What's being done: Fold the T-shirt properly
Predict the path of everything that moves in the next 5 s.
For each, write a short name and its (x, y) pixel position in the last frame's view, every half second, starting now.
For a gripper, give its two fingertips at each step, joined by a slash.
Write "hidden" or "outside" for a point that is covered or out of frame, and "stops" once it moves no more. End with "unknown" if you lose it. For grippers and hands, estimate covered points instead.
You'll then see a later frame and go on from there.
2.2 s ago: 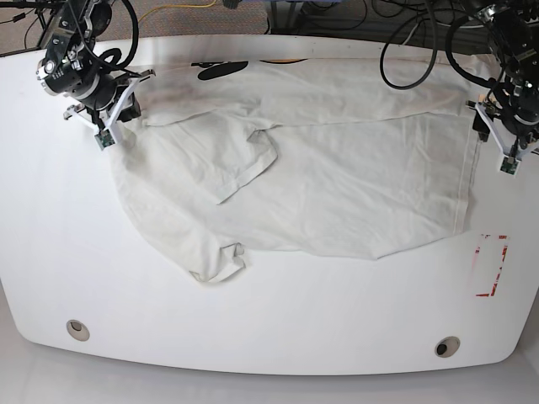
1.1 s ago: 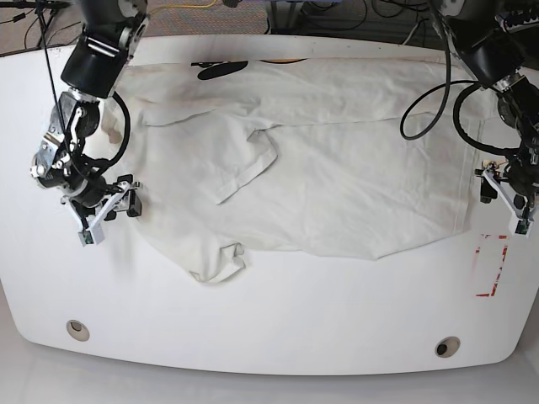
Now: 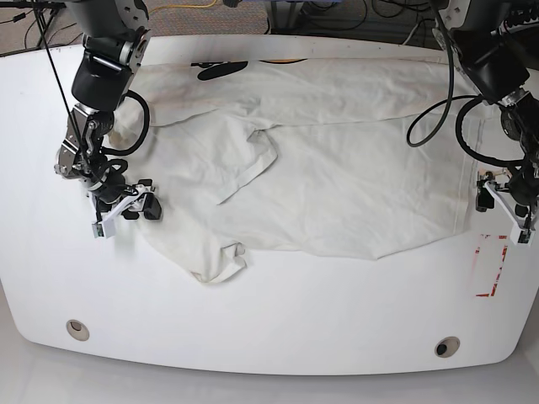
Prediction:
white printed T-shirt: (295, 157) (296, 157) (296, 157) (296, 157) (296, 157) (298, 160) (303, 156) (304, 142) (303, 125) (302, 120) (301, 117)
robot's left gripper: (513, 215)/(480, 211) (500, 223)/(469, 225) (473, 229)/(444, 231) (462, 233)/(437, 237) (435, 238)/(434, 238) (448, 257)/(447, 257) (470, 246)/(468, 246) (501, 212)/(500, 211) (499, 167)/(498, 167) (492, 130)/(491, 130) (505, 133)/(473, 118)
robot's right gripper: (156, 215)/(138, 214) (153, 212)/(151, 212) (159, 213)/(158, 213) (159, 213)/(158, 213) (157, 214)/(156, 214) (145, 231)/(143, 231) (134, 225)/(132, 226) (134, 199)/(132, 200) (139, 154)/(137, 155) (140, 140)/(139, 141) (152, 125)/(128, 137)

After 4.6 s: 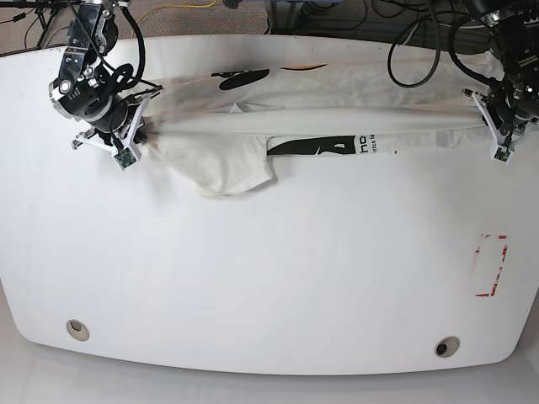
white printed T-shirt: (302, 119) (300, 117) (300, 116) (300, 116) (294, 127) (285, 142) (282, 147) stops
robot's left gripper: (494, 128)/(490, 126) (507, 136)/(475, 121) (523, 149)/(490, 136) (497, 115)/(485, 111) (479, 120)/(467, 115) (462, 145)/(451, 139) (468, 150)/(450, 141) (480, 177)/(455, 166) (483, 179)/(457, 168) (493, 173)/(467, 163) (492, 173)/(466, 163)
robot's right gripper: (140, 139)/(139, 139) (154, 127)/(126, 140) (166, 160)/(136, 171) (174, 139)/(165, 142) (153, 133)/(146, 135) (138, 155)/(131, 156) (135, 171)/(115, 176) (169, 205)/(131, 219) (187, 207)/(151, 219) (183, 207)/(172, 209) (181, 236)/(180, 237)

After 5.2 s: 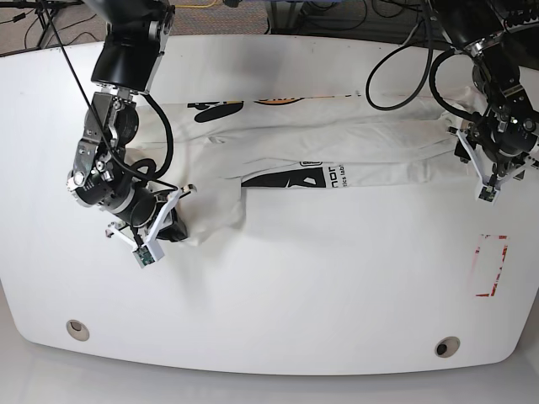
robot's left gripper: (490, 172)/(465, 162) (490, 169)/(464, 160) (488, 165)/(463, 155) (489, 165)/(463, 155) (488, 164)/(463, 154) (488, 162)/(463, 152) (489, 162)/(464, 152) (491, 162)/(465, 153) (493, 165)/(468, 155) (509, 174)/(482, 166) (520, 158)/(493, 157)
robot's right gripper: (183, 236)/(182, 237) (195, 182)/(194, 183) (215, 130)/(207, 136) (198, 134)/(174, 152) (196, 142)/(171, 154) (260, 138)/(235, 157) (253, 138)/(229, 158) (275, 121)/(253, 141) (280, 120)/(259, 145) (206, 148)/(192, 160) (183, 155)/(176, 159)

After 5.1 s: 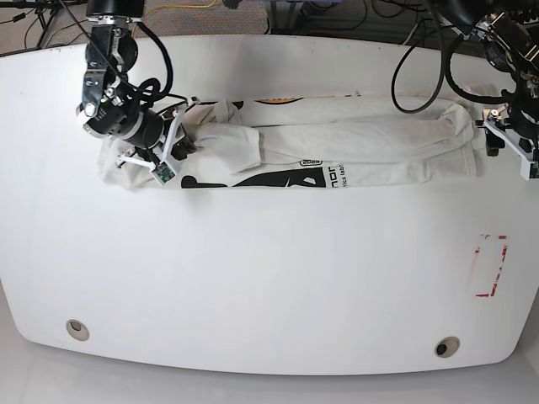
white printed T-shirt: (285, 142) (285, 142) (285, 143) (285, 143) (284, 143) (284, 144) (272, 147) (249, 149) (237, 150) stops
robot's left gripper: (517, 158)/(491, 157) (505, 133)/(476, 136) (506, 118)/(479, 124) (481, 138)/(457, 141) (464, 140)/(448, 141) (450, 146)/(447, 146) (417, 166)/(413, 163) (362, 168)/(359, 165) (322, 172)/(319, 168) (309, 171)/(296, 155) (297, 192)/(276, 166)

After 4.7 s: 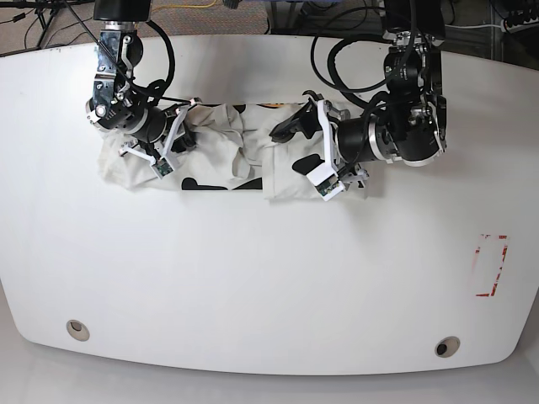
white printed T-shirt: (238, 147) (238, 147) (238, 147) (238, 147) (239, 149) (240, 151) (242, 151) (245, 151) (250, 153) (265, 165) (280, 177)
robot's left gripper: (292, 170)/(273, 144) (329, 202)/(306, 179) (364, 173)/(361, 170) (362, 148)/(359, 146) (363, 155)/(360, 153) (367, 155)/(364, 153) (367, 155)/(364, 153) (367, 154)/(363, 152) (368, 154)/(365, 152) (364, 167)/(361, 165) (358, 175)/(354, 173)
robot's right gripper: (191, 144)/(185, 148) (191, 144)/(185, 148) (189, 163)/(182, 168) (176, 174)/(147, 185) (118, 174)/(82, 168) (106, 152)/(81, 139) (135, 155)/(110, 144) (142, 159)/(122, 152) (143, 158)/(140, 157) (174, 175)/(171, 177) (238, 191)/(234, 193)

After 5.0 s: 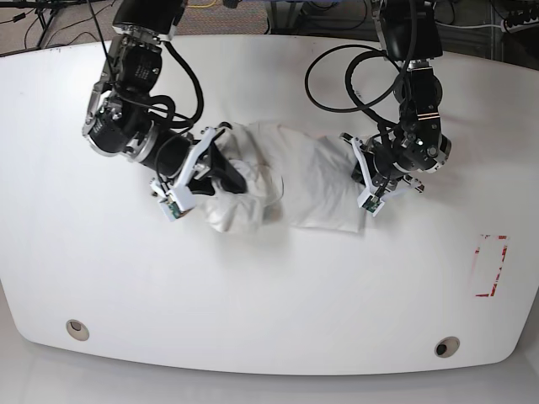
white printed T-shirt: (280, 177) (294, 183) (296, 183) (294, 184) (292, 185) (291, 185) (291, 185) (291, 186) (299, 189) stops
robot's left gripper: (358, 175)/(354, 173) (350, 173)/(346, 171) (348, 172)/(344, 170) (348, 172)/(344, 170) (345, 172)/(331, 164) (351, 173)/(333, 164) (415, 194)/(395, 186) outside/(522, 195) outside/(522, 199) (454, 204)/(433, 194) (345, 200)/(327, 181)
robot's right gripper: (238, 191)/(234, 193) (277, 196)/(273, 199) (307, 195)/(298, 202) (319, 213)/(310, 220) (329, 214)/(303, 232) (334, 210)/(298, 235) (316, 205)/(280, 231) (319, 185)/(284, 208) (355, 165)/(325, 186) (329, 202)/(295, 235) (288, 233)/(281, 239)

